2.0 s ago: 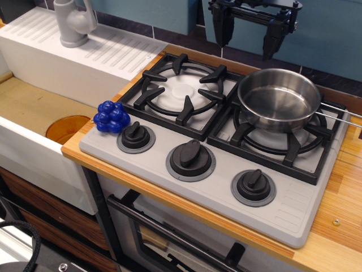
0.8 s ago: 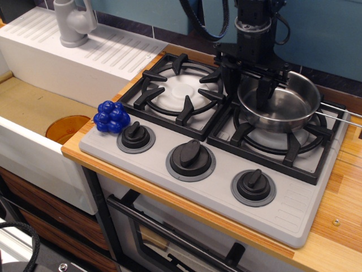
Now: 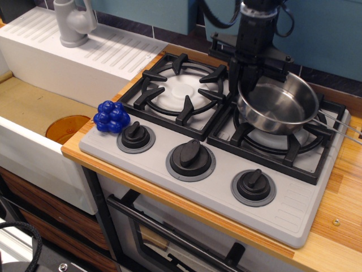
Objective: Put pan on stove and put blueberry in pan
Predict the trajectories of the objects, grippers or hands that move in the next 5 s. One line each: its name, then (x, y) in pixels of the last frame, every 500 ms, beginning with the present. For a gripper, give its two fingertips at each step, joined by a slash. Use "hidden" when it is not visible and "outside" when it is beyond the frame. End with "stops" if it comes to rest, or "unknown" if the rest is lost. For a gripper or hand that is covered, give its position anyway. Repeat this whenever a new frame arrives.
silver pan with wire handle: (279, 103) (285, 55) (240, 15) (213, 24) (195, 48) (188, 66) (186, 79) stops
black robot gripper: (234, 92)/(245, 96) (245, 50)/(259, 53) outside (170, 16)/(181, 20) (157, 43)/(166, 47) (151, 58)/(161, 64) (148, 59)/(169, 69) (135, 48)/(166, 61) (123, 49)/(155, 64) (112, 51)/(144, 67) (102, 57)/(135, 74)

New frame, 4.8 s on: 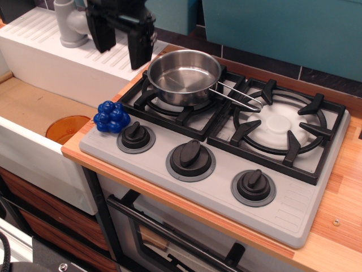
blue toy blueberry cluster: (111, 117) (111, 117) (111, 117) (111, 117) (111, 116) (111, 116) (111, 111) (105, 84) (112, 49) (146, 47) (168, 49)
black robot gripper: (105, 52)/(137, 69) (99, 65)/(130, 83) (93, 78)/(123, 98) (87, 92)/(116, 113) (89, 105)/(117, 124) (92, 116)/(120, 133) (92, 111)/(115, 126) (84, 81)/(107, 97) (92, 45)/(114, 58) (126, 45)/(148, 56) (148, 48)/(172, 59)

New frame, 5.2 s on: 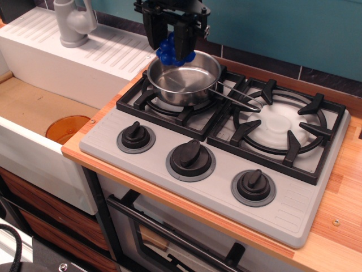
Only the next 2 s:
blue toy blueberry cluster: (176, 50) (181, 64) stops
black robot gripper: (156, 49)/(180, 61) (155, 51)/(188, 67) (153, 46)/(189, 64) (151, 37)/(189, 54) (162, 35)/(203, 52)

